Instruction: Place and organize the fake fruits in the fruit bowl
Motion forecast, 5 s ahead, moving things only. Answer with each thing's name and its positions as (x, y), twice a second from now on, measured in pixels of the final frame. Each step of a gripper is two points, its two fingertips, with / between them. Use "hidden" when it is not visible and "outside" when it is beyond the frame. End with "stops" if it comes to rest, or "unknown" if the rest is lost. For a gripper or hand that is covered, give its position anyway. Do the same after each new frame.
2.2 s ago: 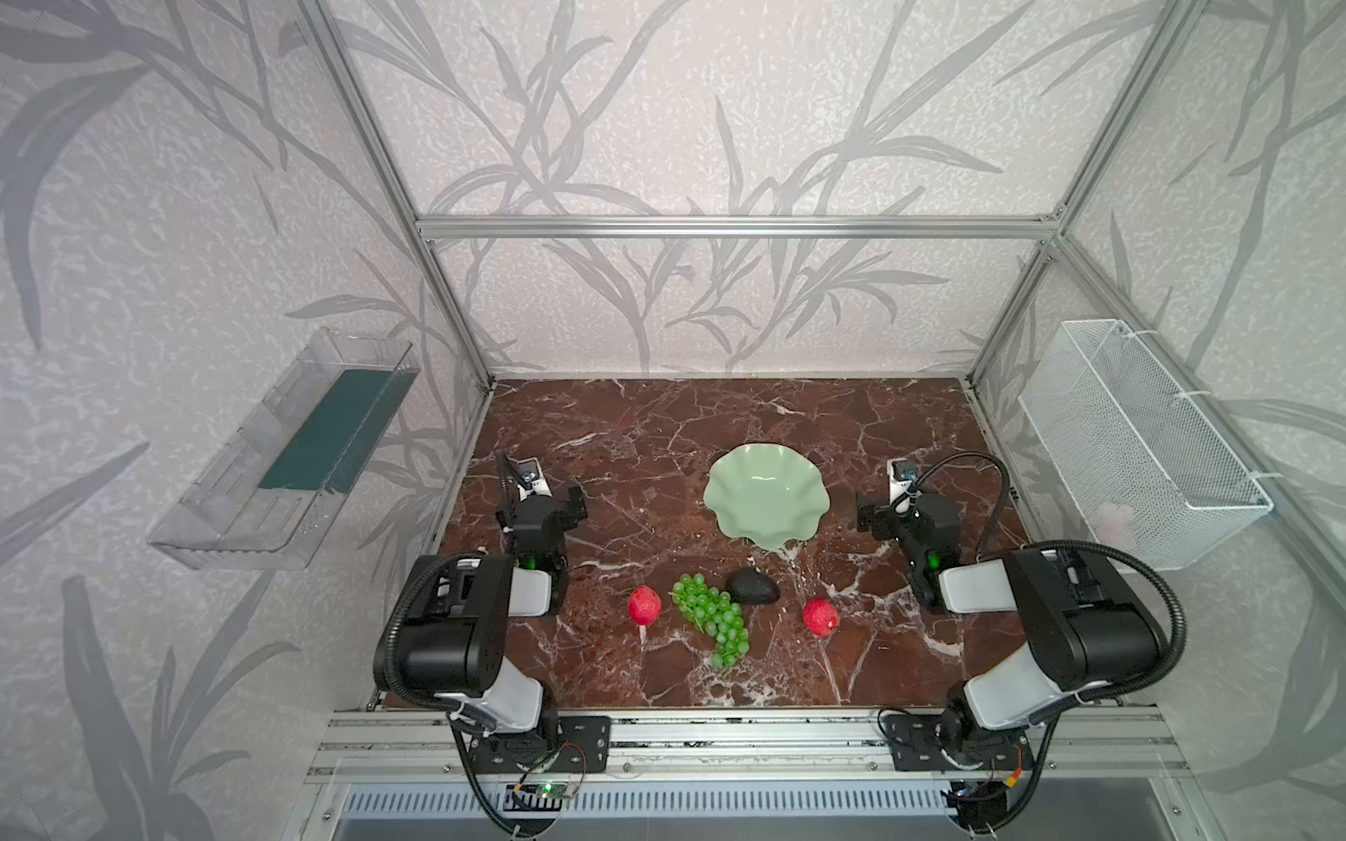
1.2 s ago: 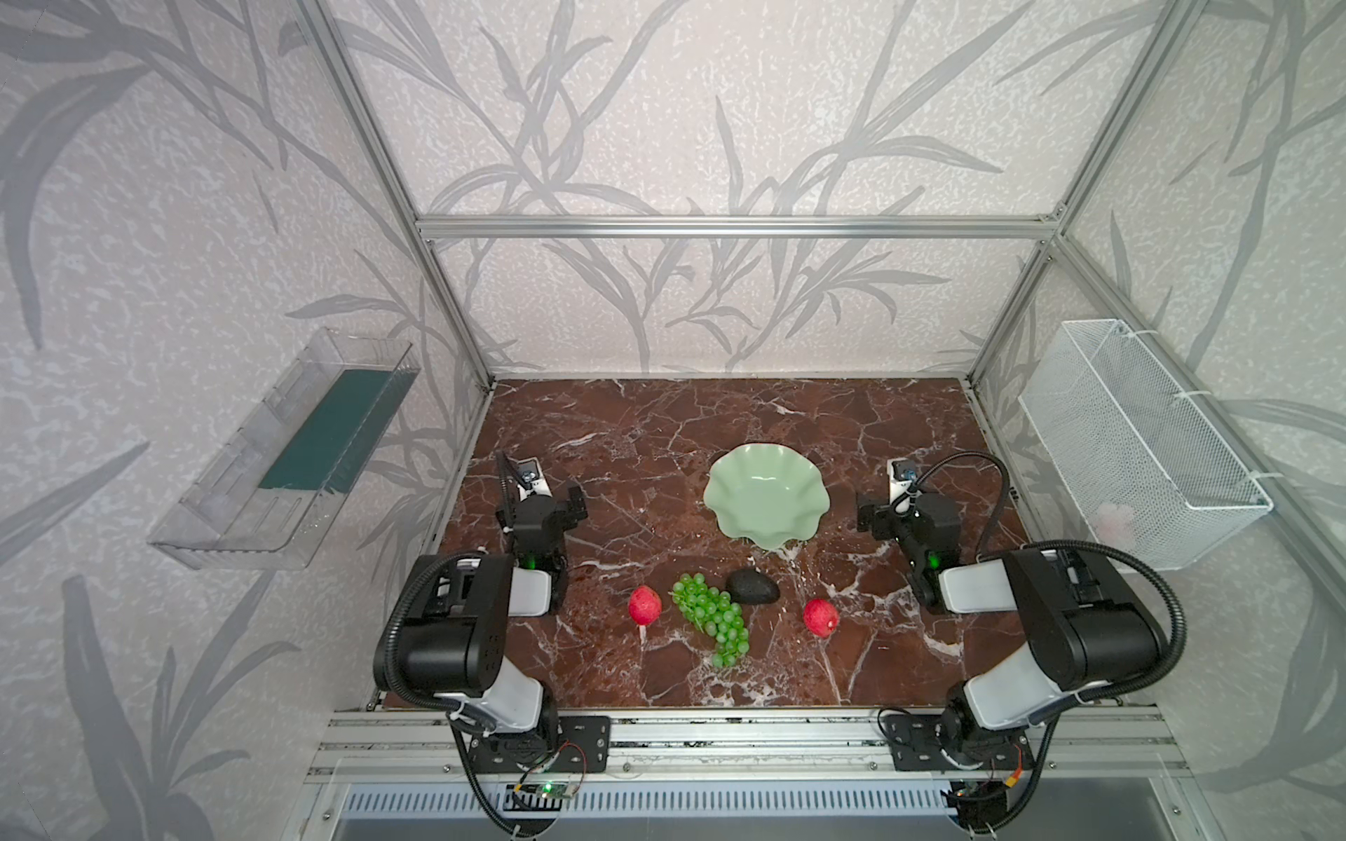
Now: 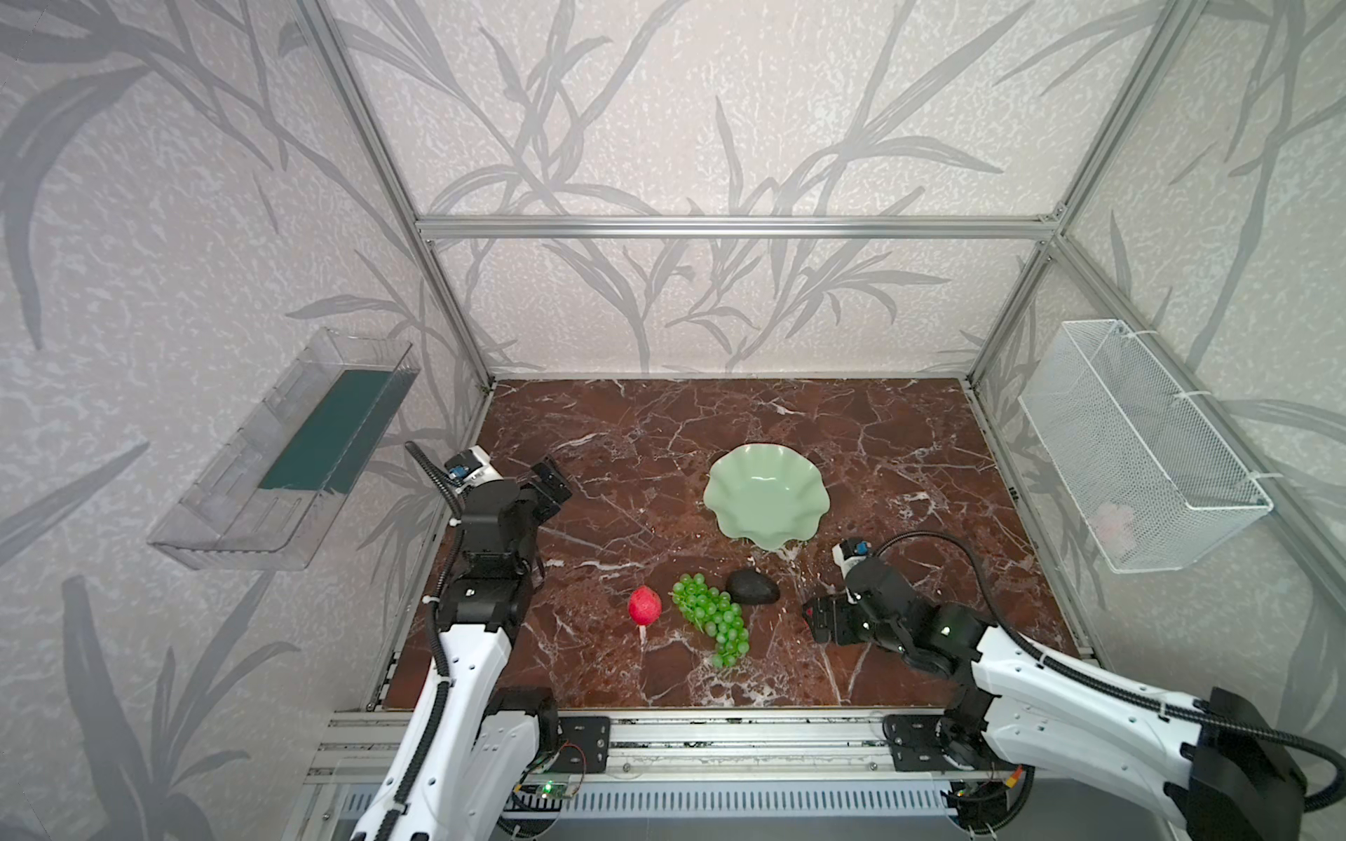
red round fruit: (820, 616) hidden hidden hidden hidden hidden hidden (763, 488) stops
robot's left gripper: (504, 489)/(550, 457) (506, 495)/(552, 462) (509, 505)/(554, 472) (515, 523)/(559, 490) (512, 532)/(557, 497) (512, 537)/(557, 502) (536, 542)/(574, 513) (597, 569)/(637, 551) (616, 607)/(658, 594) (625, 603)/(658, 592) (628, 599)/(652, 591)
robot's right gripper: (802, 609)/(845, 605) (800, 614)/(832, 614) (800, 559)/(829, 555) (760, 489)/(785, 481) (747, 496)/(770, 488) (743, 493)/(772, 484) (746, 462)/(789, 449) (760, 477)/(805, 464) (763, 480)/(807, 468) (770, 484)/(815, 473) (773, 486)/(818, 476)

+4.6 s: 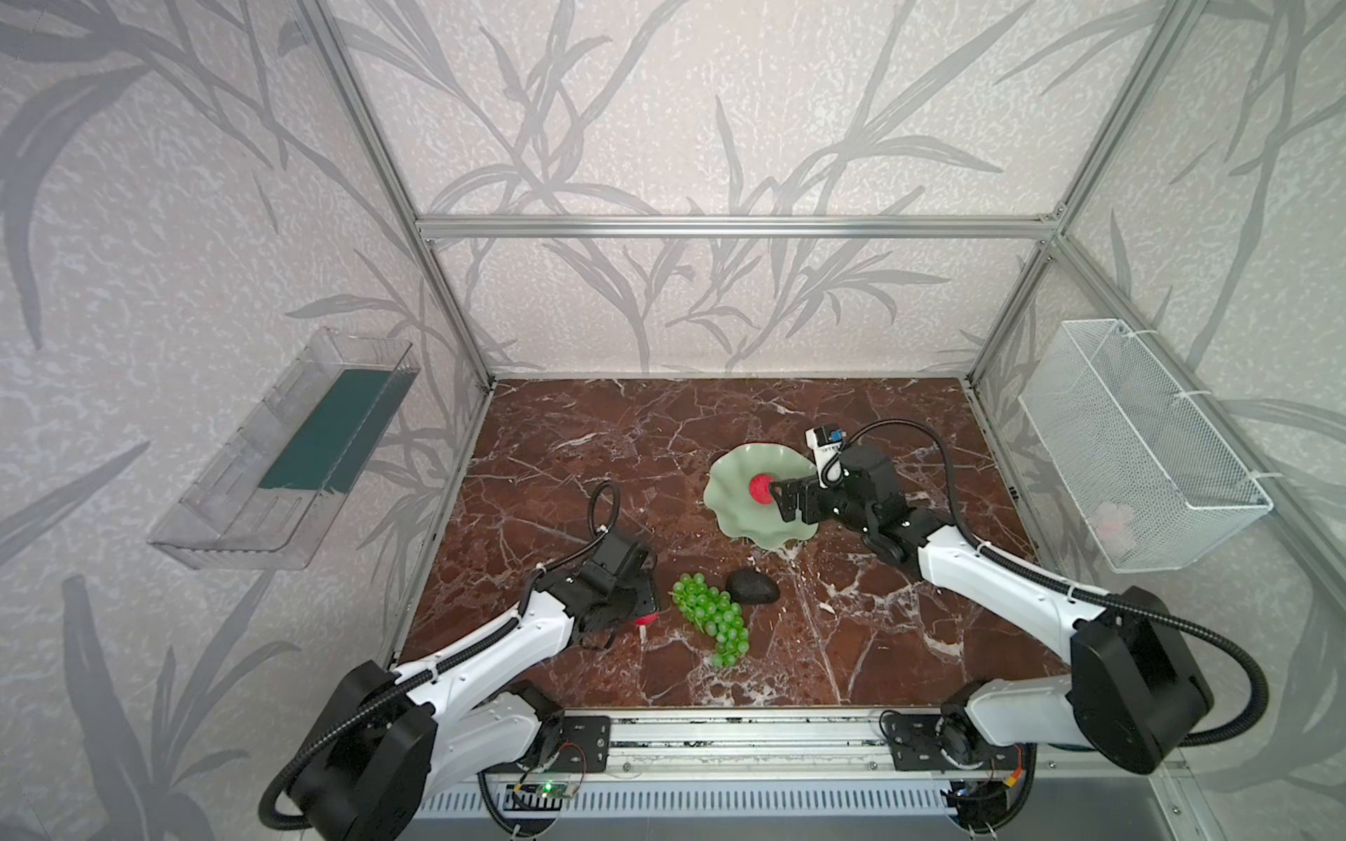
red round fruit: (644, 608) (645, 600) (683, 525) (713, 499) (734, 503) stops
dark avocado: (751, 587) (751, 587) (751, 587) (751, 587) (751, 587) (751, 587) (751, 587) (751, 587) (750, 587) (756, 583) (795, 558)
robot's left gripper: (627, 602)/(656, 593) (628, 598)/(652, 590) (668, 508)/(691, 505) (723, 473)/(744, 471) (738, 487)/(758, 485) (730, 495)/(760, 493) (688, 453)/(731, 452) (575, 487)/(635, 477) (553, 501)/(613, 486) stops
robot's right gripper: (770, 485)/(815, 474) (773, 486)/(818, 476) (787, 488)/(833, 479) (806, 501)/(853, 493) (808, 505)/(856, 496) (811, 509)/(858, 498) (774, 564)/(811, 532) (759, 618)/(786, 584) (740, 603)/(768, 571) (742, 597)/(762, 576) (797, 597)/(822, 580)

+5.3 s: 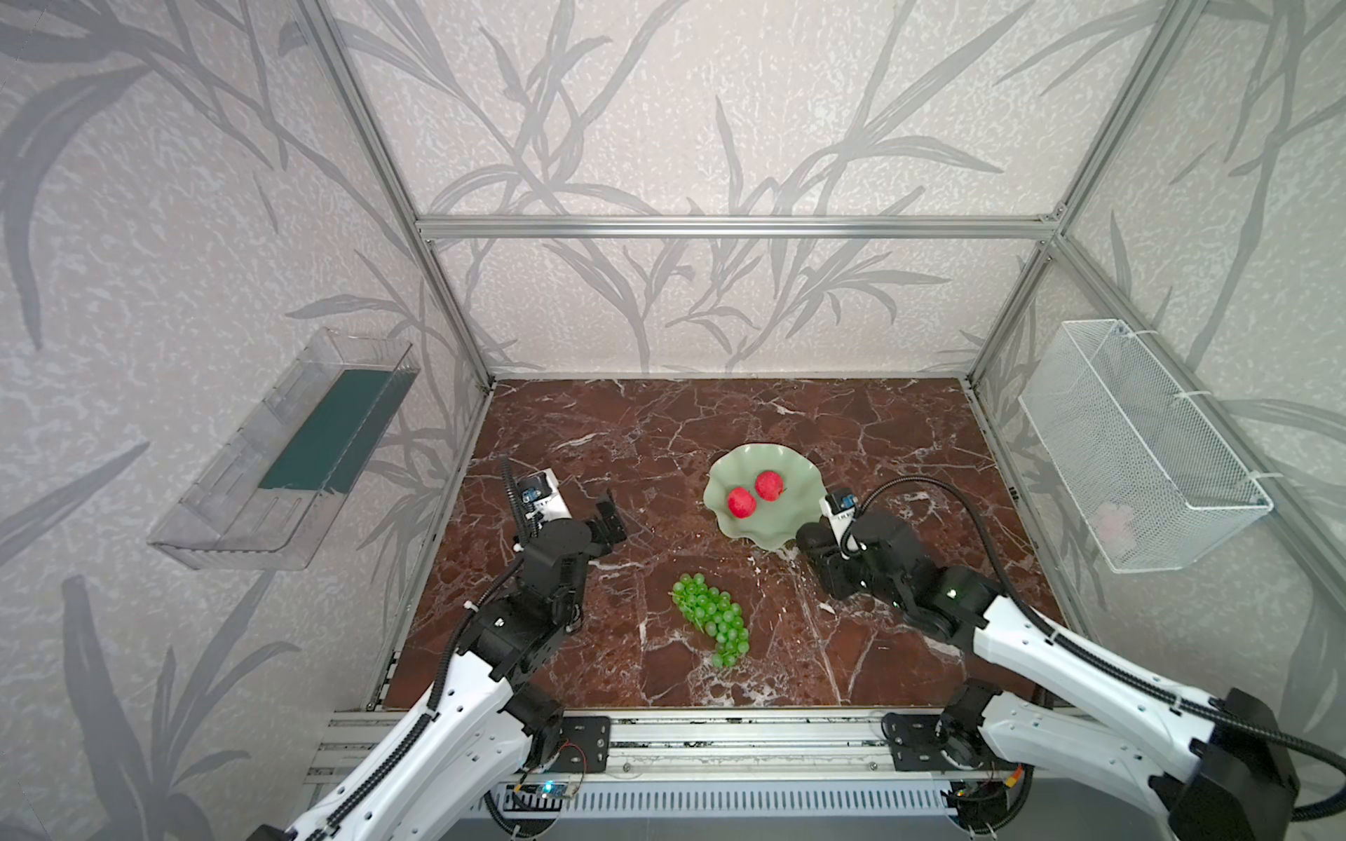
dark avocado: (818, 542) (799, 516) (780, 505) (774, 510) (772, 513) (772, 513) (772, 513) (772, 513) (772, 513) hidden hidden
green grape bunch: (713, 616) (713, 616) (713, 616) (713, 616) (713, 616) (713, 616) (713, 616) (704, 616) (702, 608) (724, 540) (762, 500)
robot's left gripper: (550, 509)/(607, 490) (535, 516)/(594, 495) (534, 518)/(592, 497) stops
robot's right gripper: (806, 554)/(833, 541) (782, 507)/(807, 494) (768, 511)/(790, 498) (761, 517)/(787, 502) (758, 506)/(792, 486) (721, 590)/(747, 550) (699, 618)/(723, 579) (693, 615)/(706, 593) (694, 596)/(703, 584) (714, 538)/(724, 527) (776, 467)/(788, 462)

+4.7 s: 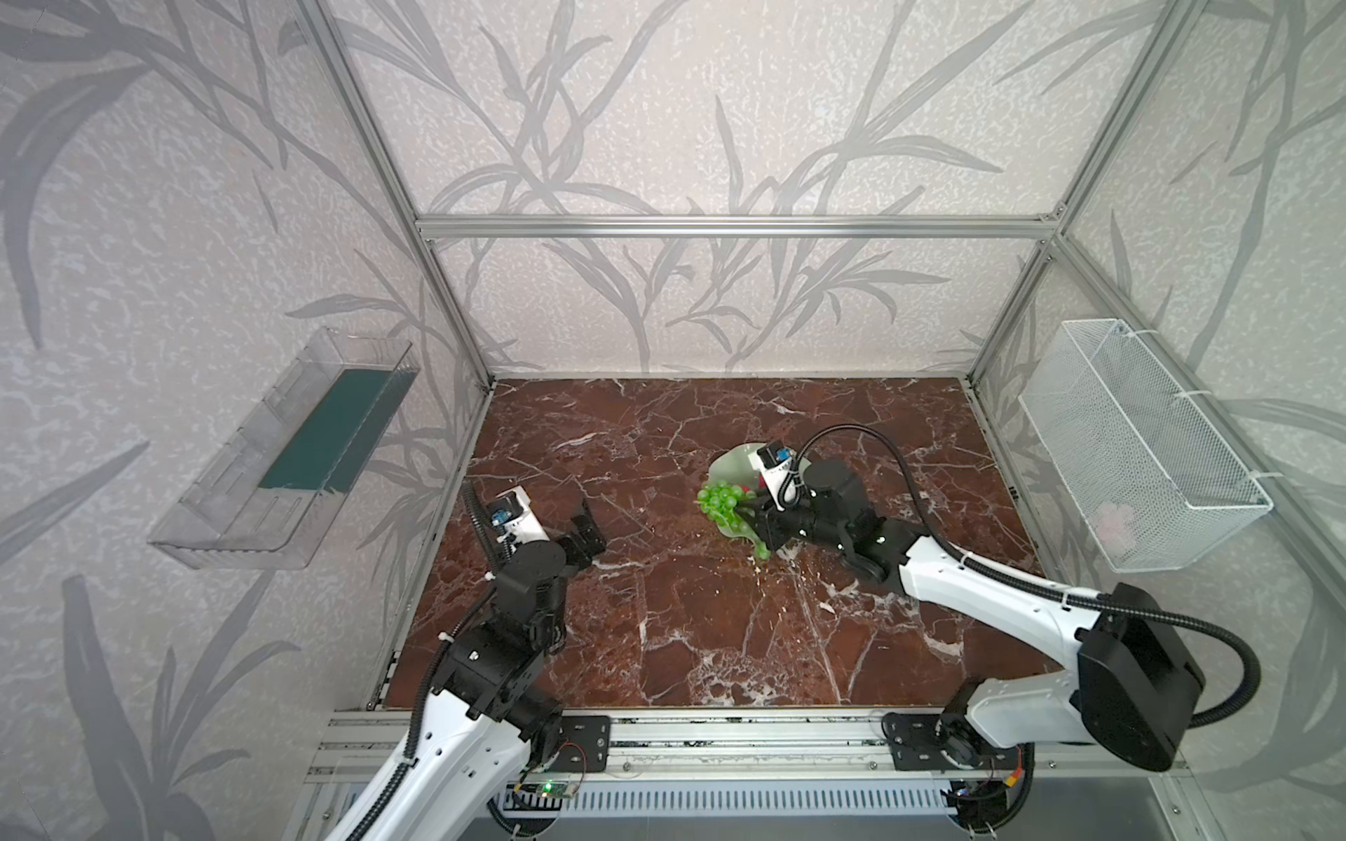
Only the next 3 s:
green grape bunch: (736, 515) (774, 492) (793, 483) stops
robot's left gripper: (527, 524)/(584, 501) (526, 524)/(583, 501) (523, 524)/(582, 501) (518, 523)/(578, 500) (504, 525)/(562, 504) (519, 503)/(573, 492) (511, 497)/(564, 484)
robot's right gripper: (734, 505)/(745, 497) (786, 464)/(799, 460) (783, 468)/(802, 466) (774, 462)/(815, 455) (826, 489)/(876, 479) (879, 504)/(936, 504) (857, 491)/(909, 484)

